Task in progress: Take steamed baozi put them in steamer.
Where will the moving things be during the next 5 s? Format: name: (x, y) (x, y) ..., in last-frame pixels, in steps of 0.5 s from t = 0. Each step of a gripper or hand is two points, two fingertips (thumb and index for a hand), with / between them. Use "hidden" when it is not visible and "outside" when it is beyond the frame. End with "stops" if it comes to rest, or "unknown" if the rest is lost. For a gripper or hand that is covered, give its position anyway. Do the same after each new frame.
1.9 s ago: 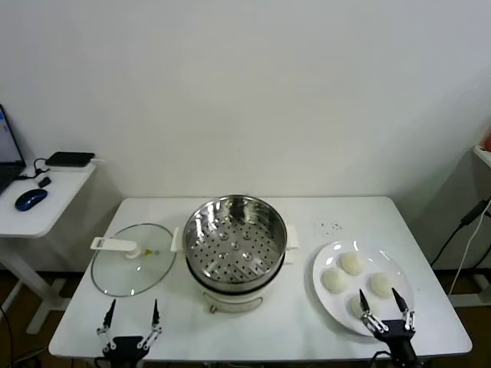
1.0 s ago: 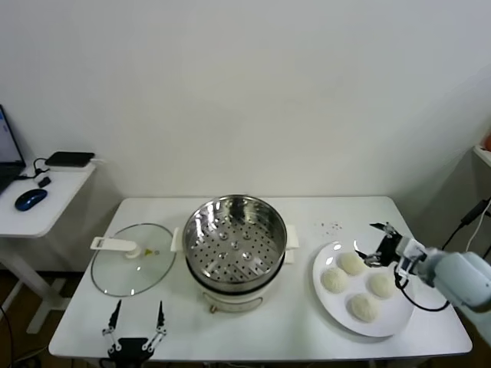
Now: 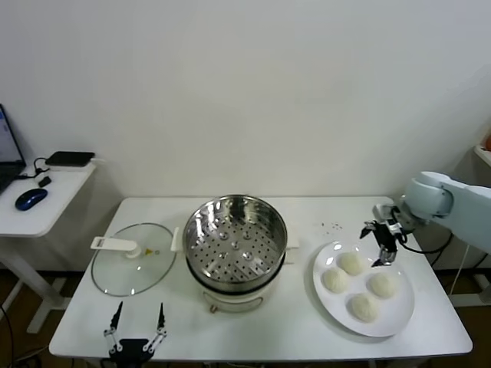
white baozi: (352, 263) (352, 263) (352, 263) (350, 262) (349, 258) (330, 247) (298, 230) (266, 213) (247, 218) (237, 227) (234, 229)
robot's right gripper: (367, 239)/(378, 267) (364, 248)/(376, 274) (354, 247)/(364, 273) (351, 247)/(359, 268) (351, 245)/(359, 265) (338, 217)/(350, 237) (296, 194)/(315, 210) (250, 199)/(272, 210) (232, 214)/(253, 223) (222, 215)/(247, 225) (227, 204)/(253, 217)

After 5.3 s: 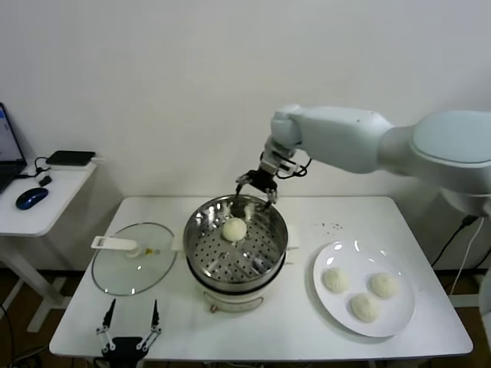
white baozi: (335, 280) (335, 280) (335, 280) (335, 280) (335, 280) (334, 279) (334, 270) (320, 239) (274, 223) (243, 231) (218, 243)
robot's right gripper: (251, 186)/(274, 204) (316, 199)/(331, 224) (341, 237)/(351, 264) (336, 258)/(345, 285) (332, 263)/(340, 290) (333, 266)/(339, 284) (335, 256)/(341, 272) (313, 222)/(319, 240) (263, 210)/(268, 228) (221, 221)/(226, 237) (211, 234)/(215, 250)

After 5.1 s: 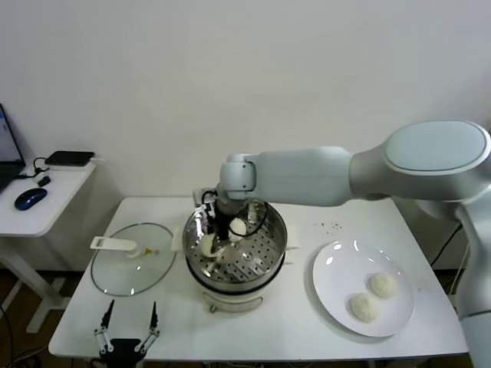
white baozi: (365, 307) (365, 307) (365, 307) (365, 307) (365, 307) (363, 303) (358, 291) (354, 279) (331, 256) (288, 242) (256, 255)
robot's right gripper: (209, 235)/(213, 252) (210, 224)/(216, 251) (257, 209)/(266, 236) (333, 239)/(345, 268) (358, 272)/(370, 302) (361, 286)/(372, 316) (361, 292)/(369, 315) (358, 283)/(366, 302) (320, 233)/(334, 250) (270, 229)/(290, 239) (241, 248)/(261, 251)

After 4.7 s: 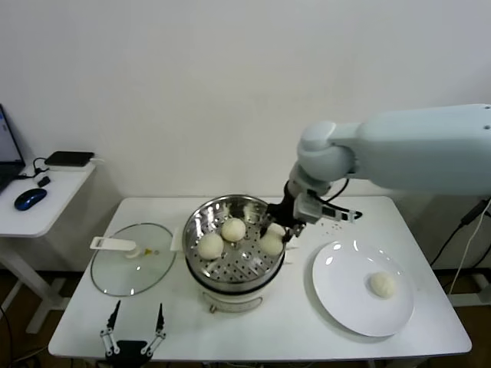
white baozi: (272, 244) (246, 263) (233, 271) stops
white baozi: (384, 284) (384, 284) (384, 284) (384, 284) (384, 284) (384, 284) (384, 284) (384, 284) (382, 283) (365, 255) (333, 243)
human hand: outside (15, 186)/(25, 192) (22, 189)/(40, 186) (23, 189)/(41, 185) (23, 189)/(41, 185) (18, 189)/(28, 193) outside outside outside outside outside
robot's right gripper: (257, 235)/(278, 241) (234, 257)/(254, 259) (219, 264)/(245, 266) (241, 238)/(273, 245) (318, 218)/(344, 240) (372, 248)/(389, 276) (383, 265)/(396, 294) (384, 268)/(396, 296) (384, 271)/(391, 288) (370, 247)/(376, 265) (328, 203)/(333, 223)

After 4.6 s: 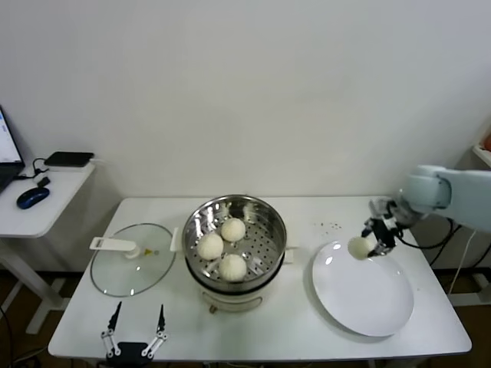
white baozi: (361, 248) (326, 241) (291, 235) (263, 231) (260, 237) (257, 243) stops
robot's right gripper: (363, 237)/(369, 255) (317, 198)/(322, 218) (279, 206)/(284, 226) (266, 221)/(270, 240) (260, 227)/(264, 249) (263, 212)/(267, 241) (267, 168)/(258, 195) (289, 154)/(267, 178) (342, 175)/(310, 186) (376, 246)/(341, 247) (385, 263)/(349, 262)

